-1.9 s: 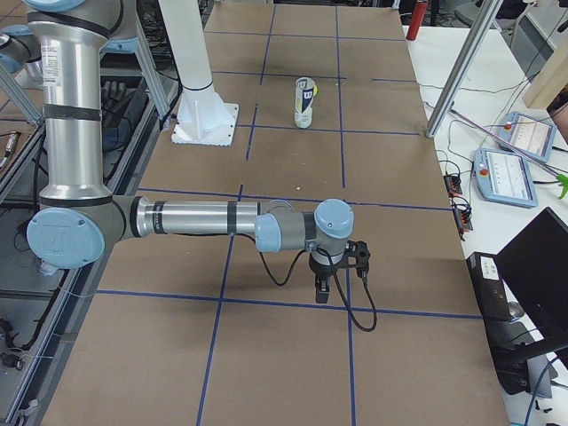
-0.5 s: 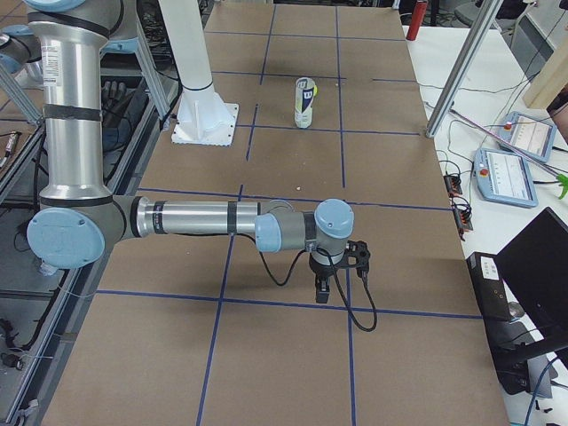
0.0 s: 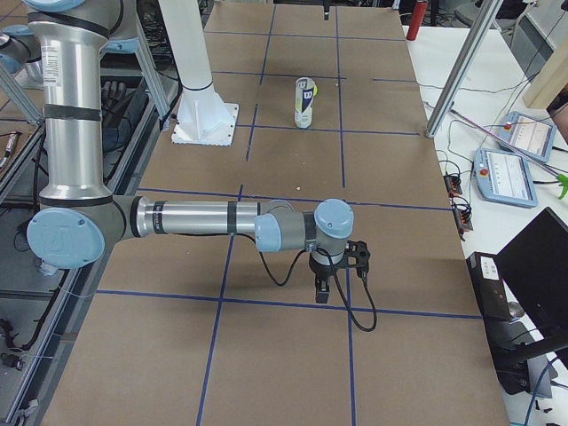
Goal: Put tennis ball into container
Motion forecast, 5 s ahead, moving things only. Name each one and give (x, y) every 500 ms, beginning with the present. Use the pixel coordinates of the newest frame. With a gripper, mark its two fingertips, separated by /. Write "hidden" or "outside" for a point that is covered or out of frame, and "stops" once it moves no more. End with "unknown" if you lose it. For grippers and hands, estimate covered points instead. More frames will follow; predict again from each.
yellow tennis ball: (310, 90) (310, 90) (310, 90) (310, 90) (310, 90) (310, 90) (309, 87) (305, 76) (302, 65) stops
robot's left gripper: (324, 18)/(324, 23) (321, 50)/(323, 56) (310, 77)/(314, 85) (306, 83)/(310, 93) (305, 87)/(308, 97) (306, 89)/(310, 99) (307, 90)/(310, 98) (307, 73)/(310, 80) (298, 66)/(305, 71) (301, 72)/(309, 77) (302, 74)/(310, 79)

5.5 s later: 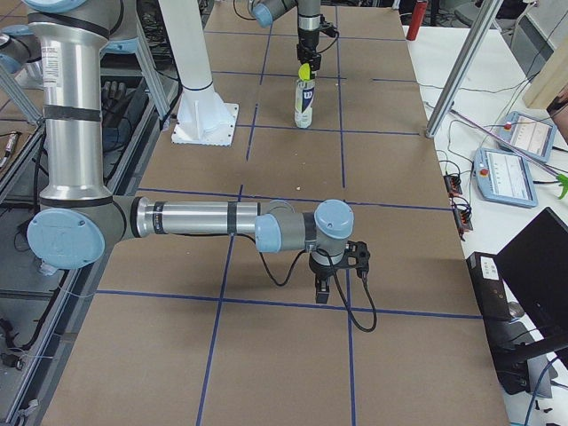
yellow tennis ball: (306, 72) (306, 80) (305, 88) stops
robot's left gripper: (303, 75)/(310, 81) (302, 74)/(310, 81) (301, 72)/(312, 80) (314, 59)/(319, 67) (329, 29)/(329, 38) outside/(325, 2) outside stops

